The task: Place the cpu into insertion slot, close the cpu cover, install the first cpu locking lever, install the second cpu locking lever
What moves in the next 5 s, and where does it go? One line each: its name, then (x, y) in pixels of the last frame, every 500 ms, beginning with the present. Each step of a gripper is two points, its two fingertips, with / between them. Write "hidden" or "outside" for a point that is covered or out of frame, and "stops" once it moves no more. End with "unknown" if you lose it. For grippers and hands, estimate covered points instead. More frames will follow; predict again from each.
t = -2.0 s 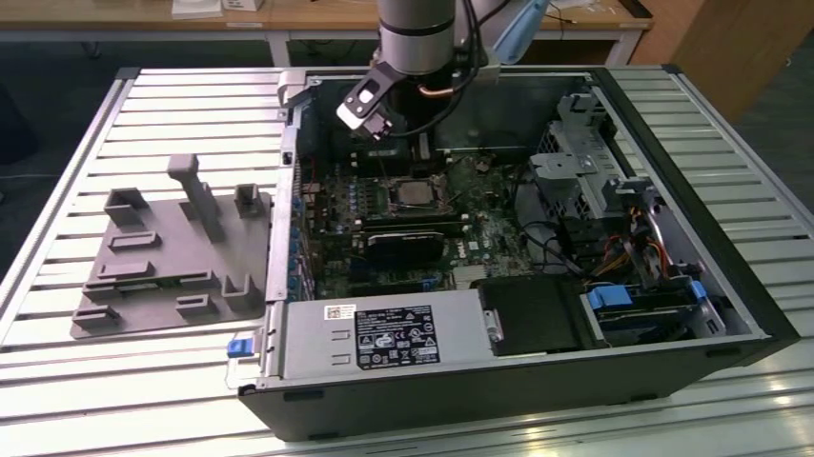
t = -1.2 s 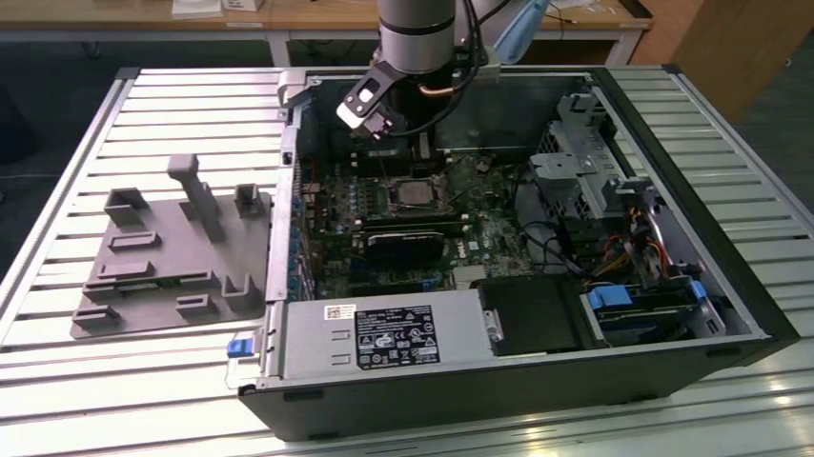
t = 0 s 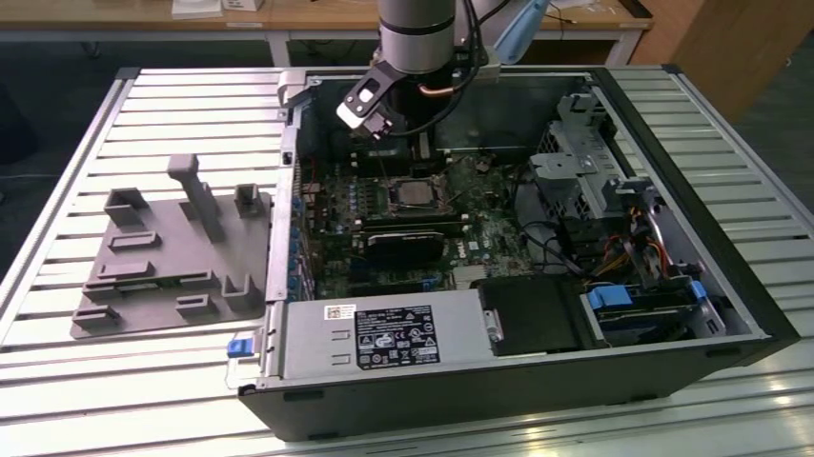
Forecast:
gripper: (420, 180)/(420, 180) (421, 178)/(421, 178) (421, 173)/(421, 173) (422, 168)/(422, 168) (422, 167)/(422, 166) (422, 167)/(422, 166) (427, 166)/(427, 166) (433, 166)/(433, 166) (440, 166)/(440, 166) (448, 166)/(448, 165) (458, 165)/(457, 165)

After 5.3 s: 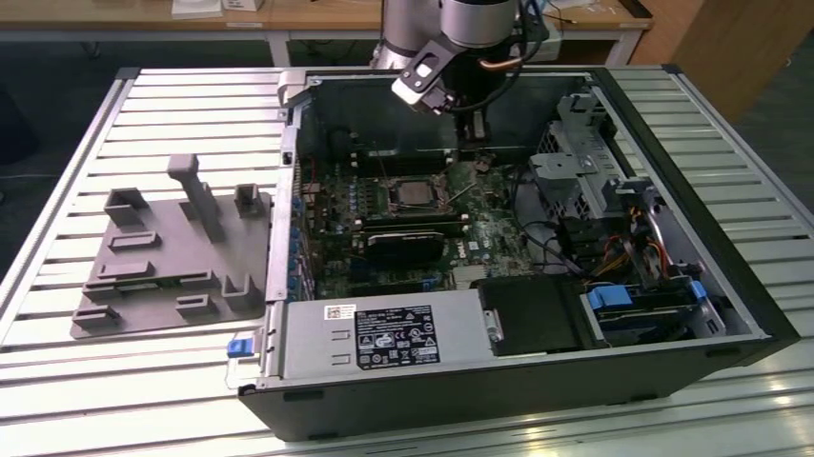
gripper: (463, 165)/(463, 165) (472, 164)/(472, 164) (479, 164)/(479, 164) (485, 164)/(485, 164) (488, 164)/(488, 164) (487, 168)/(487, 167) (486, 172)/(485, 171) stops

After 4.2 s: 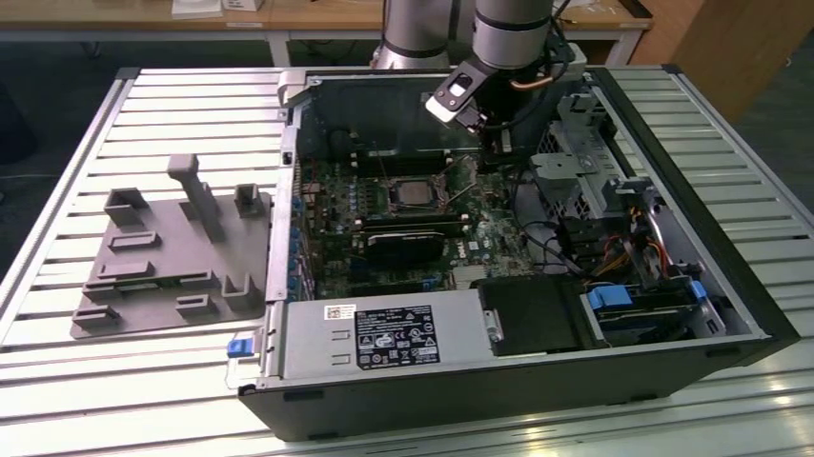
gripper: (484, 176)/(484, 175) (484, 176)/(484, 175) (483, 176)/(483, 176) (478, 176)/(478, 176) (474, 177)/(474, 176) (468, 177)/(468, 177) (463, 177)/(463, 177) (459, 177)/(458, 177) stops

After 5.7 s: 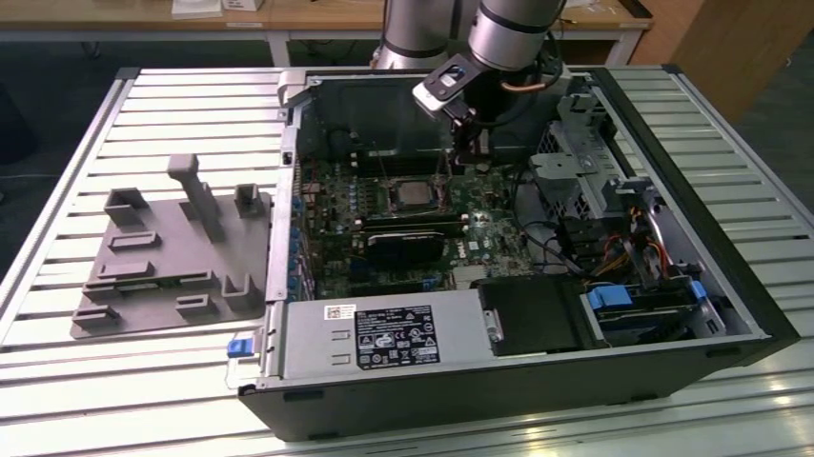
metal cpu cover: (444, 176) (441, 176) (434, 178) (424, 182) (418, 189) stops
gripper: (453, 177)/(453, 177) (452, 178)/(452, 177) (450, 178)/(450, 178) (448, 178)/(448, 178) (447, 178)/(447, 178) (445, 179)/(445, 178) (439, 179)/(439, 179) (434, 181)/(434, 181) (430, 183)/(430, 183) (426, 185)/(426, 185) (422, 188)/(422, 187)

